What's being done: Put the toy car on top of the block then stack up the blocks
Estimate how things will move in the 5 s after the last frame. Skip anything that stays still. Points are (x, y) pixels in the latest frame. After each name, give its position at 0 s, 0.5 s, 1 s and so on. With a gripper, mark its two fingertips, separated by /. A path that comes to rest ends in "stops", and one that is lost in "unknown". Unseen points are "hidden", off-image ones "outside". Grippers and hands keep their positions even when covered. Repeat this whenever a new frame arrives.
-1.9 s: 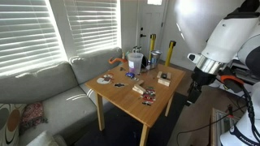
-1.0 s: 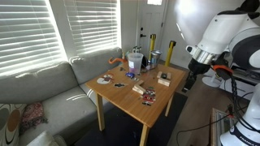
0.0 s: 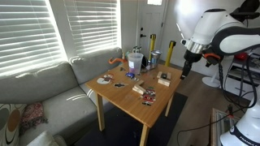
small dark toy car: (164, 76) (164, 76) (164, 76) (164, 76) (164, 76) (164, 76) (165, 75) (166, 75) (168, 75) stops
gripper: (184, 71)/(181, 78) (180, 66)/(180, 73) (174, 67)/(174, 73) (169, 69)/(168, 75) (166, 71)/(166, 77) (165, 73)/(165, 78) (166, 73)/(165, 77) (167, 70)/(166, 74) (169, 72)/(168, 76) stops

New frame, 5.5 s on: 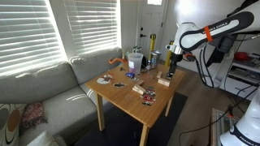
small dark toy car: (169, 75) (169, 75) (169, 75) (168, 73) (166, 71) (164, 69) (161, 70) (160, 71) stops
light wooden block: (169, 76) (169, 76) (169, 77) (168, 75) (166, 73) (164, 71) (161, 72) (160, 73) stops
gripper: (170, 72)/(170, 77) (170, 72)/(170, 78) (169, 73)/(169, 78) (169, 73)/(169, 78) (168, 70)/(167, 74) (165, 67)/(164, 72) (162, 68)/(161, 72) (162, 70)/(160, 74) stops

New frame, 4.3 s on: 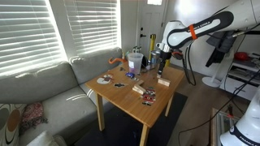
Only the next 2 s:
gripper: (161, 70)/(160, 75) (161, 71)/(160, 75) (162, 70)/(160, 75) (162, 68)/(160, 73) (170, 58)/(167, 62)

